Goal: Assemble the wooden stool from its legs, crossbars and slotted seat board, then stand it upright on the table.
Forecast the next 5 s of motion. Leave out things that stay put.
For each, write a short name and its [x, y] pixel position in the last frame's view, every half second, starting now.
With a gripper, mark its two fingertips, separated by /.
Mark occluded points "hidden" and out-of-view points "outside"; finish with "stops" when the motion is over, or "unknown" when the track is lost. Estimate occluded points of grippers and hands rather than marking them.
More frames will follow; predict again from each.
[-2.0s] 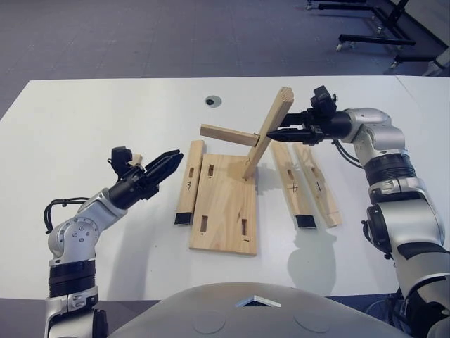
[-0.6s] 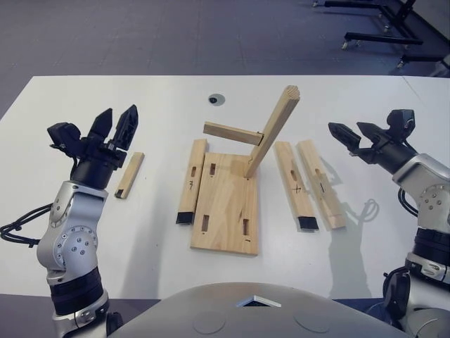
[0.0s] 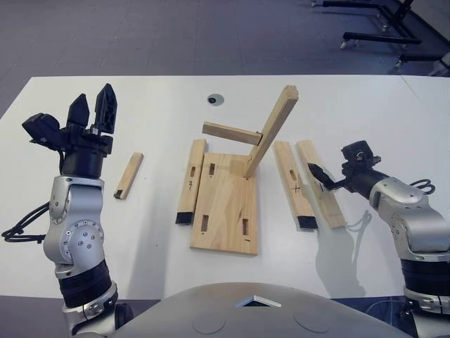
wooden leg marked 1: [321, 183] [321, 184] [321, 183] [345, 96] [295, 79] [238, 112] [225, 123] [223, 131] [222, 146] [222, 171] [198, 155]
left gripper: [108, 83]/[84, 93] [113, 78]/[88, 88] [120, 74]/[95, 83] [154, 74]/[138, 69] [190, 94]/[188, 75] [210, 116]/[204, 93] [219, 125]/[202, 105] [216, 123]/[197, 111] [213, 139]/[193, 127] [213, 167]/[193, 149] [191, 153]/[179, 135]
right gripper: [308, 163]/[335, 164] [310, 177]/[332, 174] [311, 186]/[330, 181] [334, 100]/[353, 98] [299, 109]/[311, 92] [253, 156]/[260, 127] [241, 163]/[247, 134] [239, 167]/[244, 139] [244, 157]/[249, 126] [261, 143]/[263, 102] [261, 155]/[264, 115]

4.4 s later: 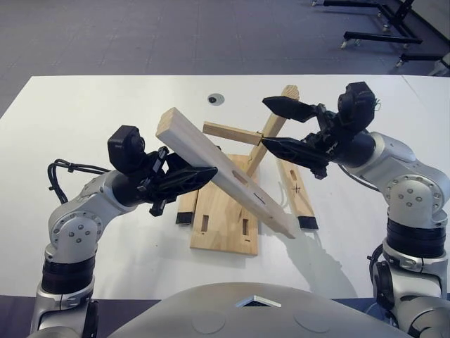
slotted wooden seat board: [227, 201] [227, 201] [227, 201] [227, 202] [228, 205] [228, 207] [230, 209] [233, 211] [238, 215] [249, 221] [255, 226]
wooden leg marked 2: [271, 133] [271, 133] [271, 133] [271, 133] [270, 135] [268, 136] [270, 138] [273, 139] [279, 142] [289, 148] [295, 151]
short wooden crossbar: [233, 134] [233, 134] [233, 134] [232, 134] [230, 137] [228, 140] [230, 142] [234, 143] [239, 147] [249, 154] [254, 158]
wooden leg marked 1: [226, 174] [203, 158] [180, 142] [162, 130] [169, 135] [176, 139] [180, 141] [183, 141] [184, 138] [185, 129] [182, 121]
left gripper: [217, 170]/[196, 151] [196, 156]/[182, 138] [174, 143]/[167, 124] [158, 132]/[157, 114] [166, 135]/[162, 117] [174, 138]/[168, 120] [177, 140]/[171, 122] [179, 141]/[174, 123] [179, 139]/[173, 121] [176, 130]/[168, 113] [172, 123]/[164, 106]
right gripper: [261, 140]/[262, 100] [261, 153]/[264, 112] [260, 165]/[265, 125] [260, 177]/[265, 136] [256, 186]/[259, 144] [253, 195]/[252, 152] [233, 168]/[236, 117] [209, 132]/[216, 72] [196, 114]/[206, 49] [200, 121]/[210, 62] [203, 126]/[212, 71]

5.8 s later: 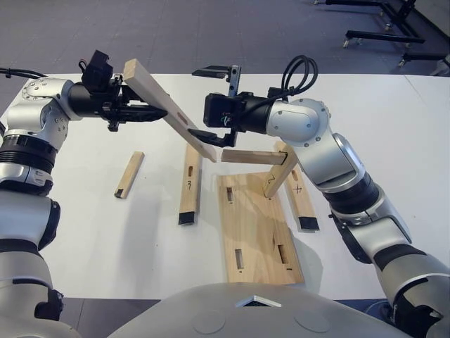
wooden leg marked 1: [172, 113] [174, 113] [173, 117] [174, 121] [182, 142] [190, 144] [196, 154] [199, 157] [202, 156] [207, 156] [213, 151]
left gripper: [168, 113]/[165, 94] [170, 113]/[168, 95] [172, 117]/[170, 99] [174, 123]/[174, 104] [179, 144]/[182, 124] [187, 145]/[190, 126] [194, 155]/[196, 136] [197, 159]/[198, 140] [199, 159]/[201, 141] [207, 159]/[209, 141] [213, 154]/[214, 137]
right gripper: [188, 130]/[191, 73] [199, 111]/[207, 52] [186, 132]/[188, 77] [201, 97]/[217, 24] [272, 39]/[309, 0] [270, 64]/[310, 17] [274, 74]/[318, 26] [275, 78]/[319, 30] [271, 80]/[315, 33] stops

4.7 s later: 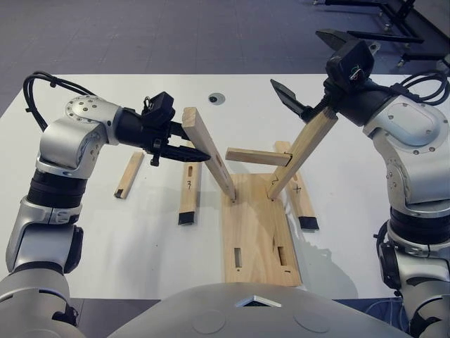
slotted wooden seat board: [257, 227] [257, 220] [258, 213] [257, 211] [255, 214] [254, 215] [254, 216] [253, 217] [251, 217] stops
wooden leg marked 2: [302, 153] [303, 148] [304, 143] [301, 140] stops
short wooden crossbar: [258, 157] [261, 151] [264, 145] [261, 143] stops
wooden leg marked 1: [210, 155] [214, 148] [218, 141] [213, 142] [208, 144] [208, 144] [210, 143] [212, 143] [217, 144] [223, 145] [222, 146]
left gripper: [210, 158]/[212, 140] [215, 152]/[216, 135] [219, 146]/[219, 129] [214, 146]/[215, 130] [207, 148]/[209, 132] [206, 147]/[209, 131] [208, 146]/[211, 131] [210, 145]/[213, 130] [216, 148]/[218, 133] [223, 153]/[224, 137] [223, 153]/[223, 137]
right gripper: [271, 79]/[315, 32] [270, 81]/[315, 35] [269, 83]/[314, 38] [278, 74]/[327, 29] [309, 51]/[365, 9] [330, 43]/[389, 3] [320, 53]/[377, 12] [311, 62]/[365, 21] [306, 66]/[360, 25] [306, 62]/[361, 20] [301, 53]/[352, 7]

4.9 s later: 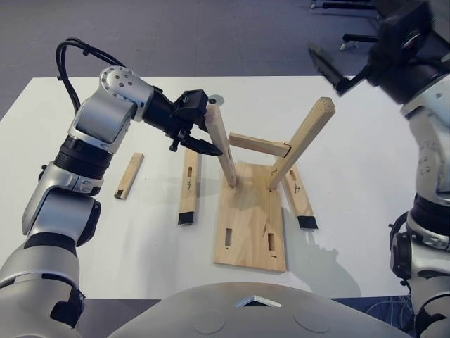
slotted wooden seat board: [250, 214] [252, 213] [255, 212] [255, 212] [254, 214] [252, 219] [250, 225] [250, 227] [251, 230] [249, 234] [246, 239]
wooden leg marked 2: [300, 144] [300, 142] [300, 141] [300, 141] [301, 144] [305, 151] [309, 158] [311, 162] [314, 164] [315, 171] [313, 179]
short wooden crossbar: [259, 145] [259, 144] [259, 143] [258, 143] [259, 146] [262, 151] [265, 157] [266, 160] [268, 164] [267, 169] [265, 175]
wooden leg marked 1: [221, 146] [222, 146] [222, 146] [221, 146] [221, 147] [222, 151] [223, 154] [223, 156] [225, 158] [224, 160] [222, 163]
left gripper: [223, 154]/[223, 137] [223, 153]/[223, 137] [224, 153]/[223, 137] [222, 153]/[222, 137] [222, 154]/[222, 139] [223, 158]/[223, 142] [223, 162]/[224, 145] [224, 164]/[225, 147] [226, 166]/[226, 149] [224, 168]/[224, 151] [221, 171]/[222, 153]
right gripper: [309, 44]/[366, 0] [271, 85]/[298, 37] [234, 126]/[231, 73] [238, 134]/[224, 90] [242, 139]/[223, 100] [245, 143]/[229, 102] [248, 146]/[235, 104] [249, 148]/[238, 105] [251, 152]/[239, 109] [249, 157]/[237, 114] [247, 164]/[235, 119]

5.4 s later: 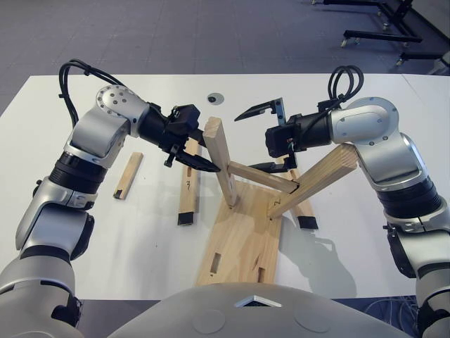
slotted wooden seat board: [243, 240] [245, 234] [256, 208] [256, 208] [256, 208] [255, 206] [253, 203] [250, 202] [249, 202] [250, 194] [252, 183]
wooden leg marked 2: [311, 180] [307, 170] [298, 138] [297, 138] [297, 138] [295, 136] [290, 130] [285, 130] [286, 132] [286, 123] [285, 111]
short wooden crossbar: [262, 177] [259, 169] [258, 145] [257, 146] [257, 146] [255, 145] [249, 143] [245, 143] [246, 144] [246, 136] [246, 127]
wooden leg marked 1: [221, 162] [218, 157] [220, 142] [220, 142] [219, 142] [217, 141] [211, 140] [207, 140] [209, 139] [211, 133] [212, 124]
left gripper: [220, 170]/[220, 152] [218, 165]/[217, 147] [222, 149]/[221, 132] [222, 149]/[220, 132] [222, 149]/[220, 132] [219, 148]/[217, 131] [212, 148]/[211, 130] [209, 147]/[207, 129] [210, 148]/[210, 129] [213, 141]/[212, 123] [215, 132]/[213, 114]
right gripper: [244, 167]/[234, 120] [230, 146]/[230, 89] [234, 113]/[251, 51] [233, 122]/[249, 67] [231, 132]/[247, 82] [232, 127]/[253, 81] [234, 105]/[271, 60] [222, 133]/[250, 90] [218, 135]/[240, 88] [289, 84]/[331, 56] [380, 21]/[446, 18]

